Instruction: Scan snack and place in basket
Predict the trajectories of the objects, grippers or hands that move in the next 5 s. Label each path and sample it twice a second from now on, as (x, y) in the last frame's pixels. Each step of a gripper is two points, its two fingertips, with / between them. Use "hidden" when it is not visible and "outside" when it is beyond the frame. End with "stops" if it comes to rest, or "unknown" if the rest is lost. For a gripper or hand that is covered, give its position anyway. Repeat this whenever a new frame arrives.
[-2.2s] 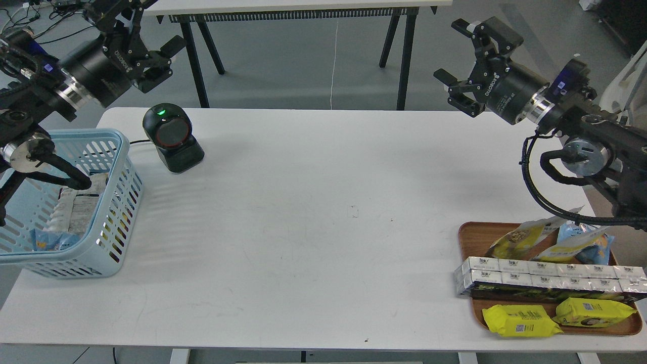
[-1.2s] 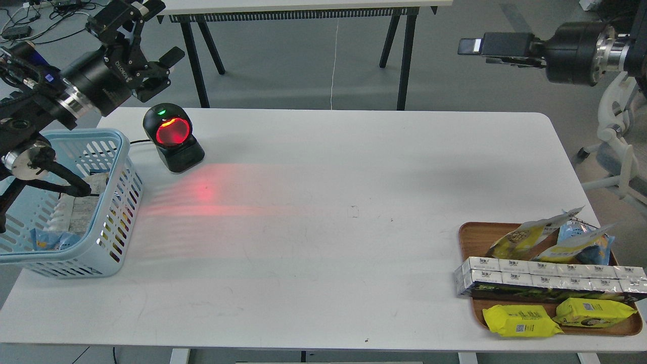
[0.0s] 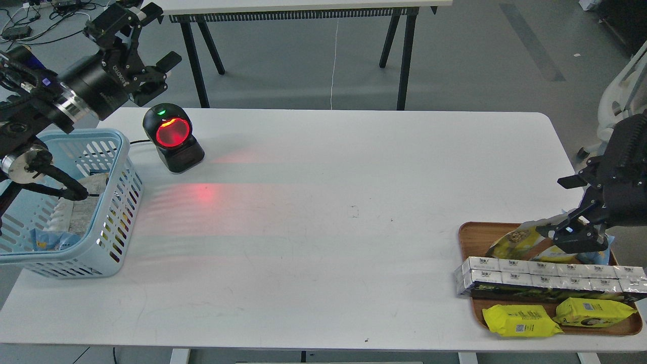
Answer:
yellow and white snack pouch: (526, 239) (526, 239) (524, 240) (520, 225) (489, 195) (431, 149) (318, 203) (308, 222) (304, 235) stops
robot's left gripper: (166, 17)/(182, 61) (166, 21)/(181, 65) (166, 22)/(181, 66) (168, 24)/(183, 67) (169, 24)/(184, 68) (144, 16)/(161, 60) (137, 15)/(154, 58) (137, 17)/(154, 61) (139, 18)/(156, 61) outside/(121, 11) outside
robot's right gripper: (538, 228)/(559, 184) (528, 232)/(547, 190) (526, 230)/(539, 205) (526, 222)/(528, 218) (524, 206)/(524, 206) (445, 142)/(445, 142) (321, 196)/(321, 196) (302, 223)/(302, 217) (298, 242)/(298, 194) (317, 60)/(348, 42) outside

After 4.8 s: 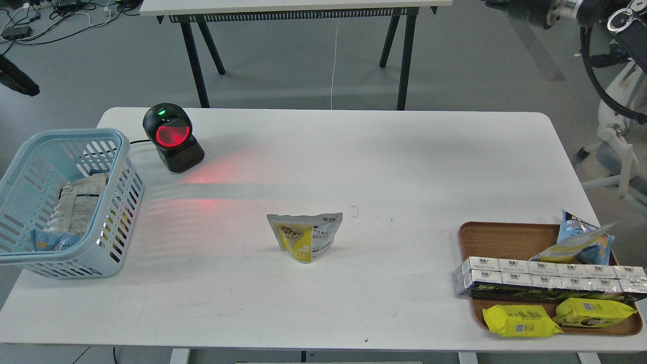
yellow and white snack pouch: (304, 235) (304, 235) (304, 235) (304, 234) (297, 225) (258, 183) (209, 140) (176, 129) (182, 134) (189, 128) (199, 121)
robot's left gripper: outside (374, 95)/(342, 76) (327, 211)/(305, 184) (315, 237)/(304, 224) (301, 228)/(301, 228) (265, 182)/(265, 182) (204, 135)/(204, 135) (166, 123)/(166, 123) (168, 126)/(168, 126) (214, 126)/(214, 126) (221, 128)/(221, 128)
robot's right gripper: outside outside outside/(502, 10) outside/(499, 15) outside/(499, 19) outside/(501, 22) outside/(499, 21) outside/(499, 19) outside/(497, 19) outside/(494, 23) outside/(491, 26)

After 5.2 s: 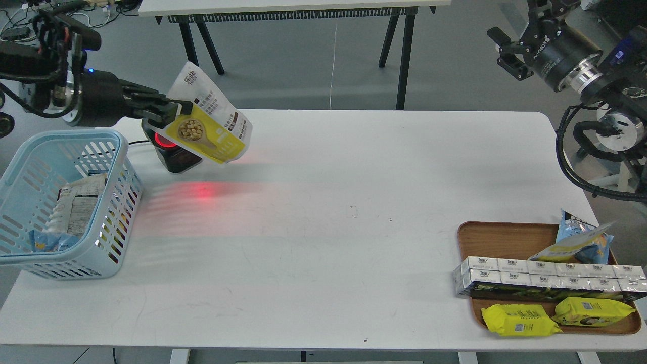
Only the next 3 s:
yellow and white snack pouch: (202, 118) (96, 103) (47, 126) (75, 162) (95, 167) stops
robot's left gripper: (197, 114)/(197, 114) (39, 67)/(39, 67) (24, 123)/(24, 123) (58, 162)/(55, 162) (89, 150)/(55, 147) outside/(125, 7) outside/(199, 26)
robot's right gripper: outside/(492, 26) outside/(491, 27) outside/(488, 25) outside/(492, 24) outside/(491, 30) outside outside/(441, 31)

